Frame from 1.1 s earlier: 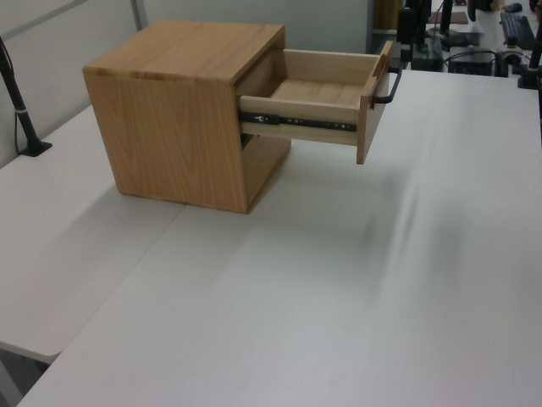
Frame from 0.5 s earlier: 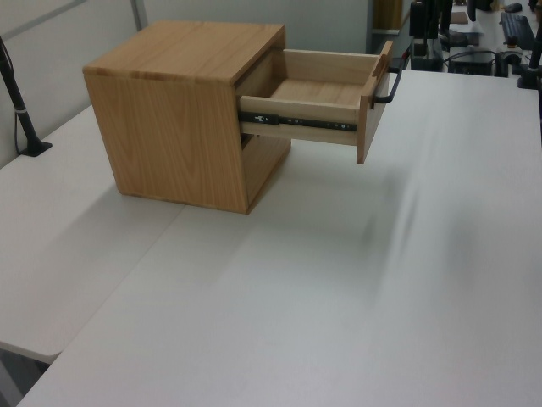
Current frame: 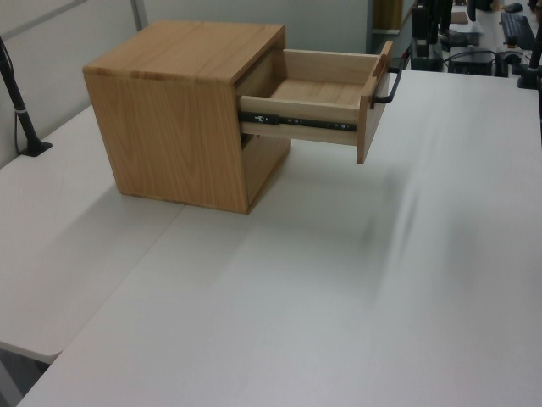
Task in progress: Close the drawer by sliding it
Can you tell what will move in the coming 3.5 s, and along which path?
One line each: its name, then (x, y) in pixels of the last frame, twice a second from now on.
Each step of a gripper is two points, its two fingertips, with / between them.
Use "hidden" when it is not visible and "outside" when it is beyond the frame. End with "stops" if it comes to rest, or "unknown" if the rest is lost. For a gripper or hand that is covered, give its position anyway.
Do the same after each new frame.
wooden drawer with black handle: (319, 98) (319, 98) (319, 98) (297, 96) (258, 92) (230, 88) (216, 86) (216, 86)
gripper: (431, 43)/(422, 56) (433, 54)/(430, 58) (428, 77)/(427, 81) (381, 95)/(379, 99) (334, 82)/(332, 85) (297, 90)/(294, 92) (284, 85)/(280, 87) (313, 80)/(304, 85)

